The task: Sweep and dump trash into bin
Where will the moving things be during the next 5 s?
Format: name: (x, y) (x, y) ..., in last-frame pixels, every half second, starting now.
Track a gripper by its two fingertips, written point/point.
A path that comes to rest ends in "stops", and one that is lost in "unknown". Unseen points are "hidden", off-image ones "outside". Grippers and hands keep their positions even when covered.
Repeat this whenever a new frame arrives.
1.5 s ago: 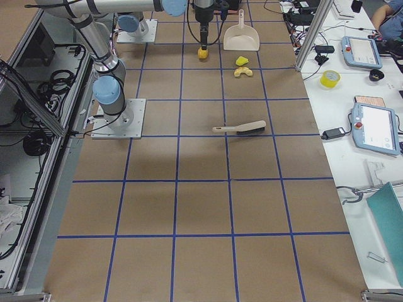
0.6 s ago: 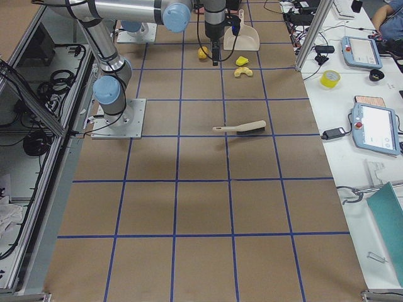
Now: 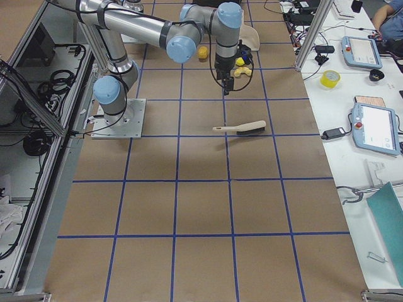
beige hand brush with black bristles: (243, 128) (243, 128) (243, 128) (243, 128) (243, 128) (244, 126) (246, 119) (248, 113) (248, 104) (242, 90) (237, 77)
robot's left gripper: outside/(228, 1) (246, 9)/(233, 11) (250, 18)/(237, 19) (248, 24)/(235, 24) (245, 26)/(232, 26) (244, 27)/(232, 28) (242, 29)/(234, 29) (239, 30)/(238, 30) (240, 32)/(239, 32) (240, 35)/(238, 35) (239, 36)/(238, 36)
robot's right gripper: (219, 79)/(225, 93) (223, 95)/(232, 110) (226, 108)/(235, 122) (226, 117)/(234, 131) (221, 120)/(228, 135) (220, 124)/(225, 135) (222, 128)/(224, 133) (225, 125)/(227, 129) (229, 104)/(230, 108) (224, 82)/(224, 86) (218, 74)/(218, 77)

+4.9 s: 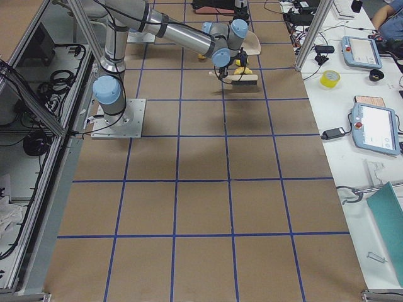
beige hand brush with black bristles: (237, 79) (237, 71) (237, 63) (237, 55) (237, 48) (236, 48) (232, 52) (229, 55) (220, 56) (211, 57) (208, 56)
beige dustpan: (242, 41) (242, 41) (242, 41) (242, 42) (242, 42) (240, 39) (235, 35) (230, 31) (220, 32) (210, 33) (205, 34)
yellow sponge piece: (242, 61) (242, 55) (242, 49) (242, 43) (242, 40) (240, 37) (236, 32) (231, 28) (221, 29) (212, 30) (207, 31)
croissant-shaped bread piece: (243, 71) (243, 64) (243, 56) (244, 49) hidden hidden hidden (233, 36) (223, 37) (213, 38) (208, 39)
robot's left gripper: (239, 36)/(238, 36) (239, 36)/(238, 36) (239, 36)/(238, 36) (239, 36)/(238, 36) (239, 35)/(238, 35) (240, 34)/(238, 34) (237, 28)/(236, 28) (227, 23)/(226, 24) (213, 23)/(212, 23) (207, 25)/(205, 25) (206, 26)/(205, 25)
robot's right gripper: (219, 75)/(219, 79) (218, 70)/(218, 74) (219, 59)/(219, 62) (219, 48)/(219, 51) (219, 40)/(218, 43) (223, 38)/(222, 41) (224, 41)/(223, 44) (207, 50)/(206, 54) (195, 55)/(194, 58) (190, 54)/(189, 57) (191, 54)/(190, 57)

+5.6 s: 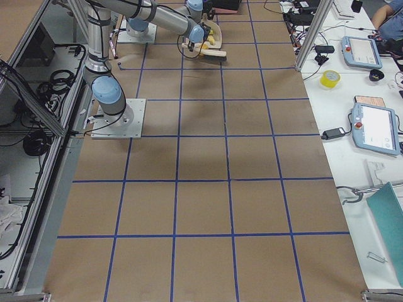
beige hand brush with black bristles: (208, 53) (212, 44) (215, 41) (218, 42) (222, 43) (226, 44) (228, 46) (227, 46) (224, 44) (221, 41) (216, 39)
orange-yellow potato-like lump: (204, 47) (205, 44) (207, 44) (209, 45) (212, 43) (214, 42) (217, 41) (217, 41) (214, 39) (211, 37) (209, 36)
robot's right gripper: (194, 46)/(192, 49) (198, 36)/(197, 39) (198, 35)/(197, 37) (199, 36)/(198, 39) (200, 39)/(199, 42) (204, 45)/(204, 48) (210, 49)/(211, 51) (210, 53)/(211, 55) (206, 52)/(207, 54) (202, 46)/(203, 49) (198, 39)/(198, 41)

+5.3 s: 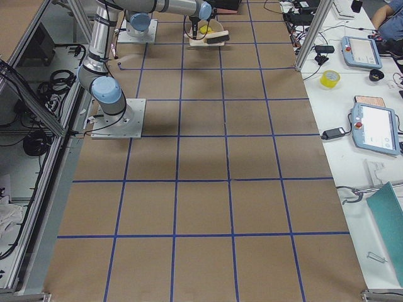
beige hand brush with black bristles: (213, 38) (215, 37) (216, 35) (224, 42) (232, 52) (236, 73) (239, 93) (241, 110) (243, 117) (244, 123) (245, 127)
beige dustpan: (207, 33) (208, 32) (209, 32) (218, 18) (228, 3) hidden hidden hidden hidden hidden hidden
croissant-shaped bread piece: (211, 33) (212, 32) (213, 32) (221, 18) (230, 2) hidden hidden hidden hidden hidden hidden
orange-yellow potato-like lump: (208, 35) (209, 36) (209, 36) (219, 21) (231, 4) hidden hidden hidden hidden hidden hidden
robot's left gripper: (208, 25)/(207, 25) (208, 25)/(207, 25) (210, 25)/(209, 25) (212, 22)/(211, 22) outside outside outside outside outside outside outside
robot's right gripper: (194, 37)/(194, 39) (193, 34)/(193, 37) (197, 35)/(197, 37) (208, 38)/(208, 41) (211, 50)/(211, 53) (215, 72)/(215, 75) (218, 91)/(219, 95) (219, 108)/(220, 112) (221, 122)/(222, 126) (224, 126)/(224, 130) (224, 126)/(224, 130)

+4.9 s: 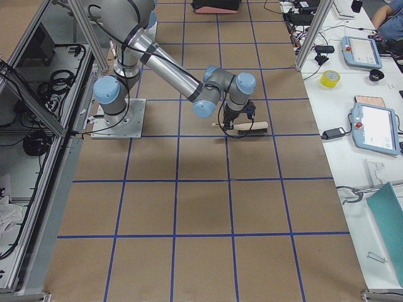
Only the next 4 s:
robot's left gripper: outside outside (245, 8)/(244, 8) (245, 23)/(243, 23) (242, 28)/(241, 28) (246, 24)/(238, 24) (247, 8)/(234, 11) outside outside
robot's right gripper: (224, 126)/(224, 130) (224, 126)/(224, 131) (225, 122)/(225, 132) (223, 106)/(223, 121) (218, 79)/(217, 94) (216, 56)/(214, 70) (215, 50)/(214, 63) stops

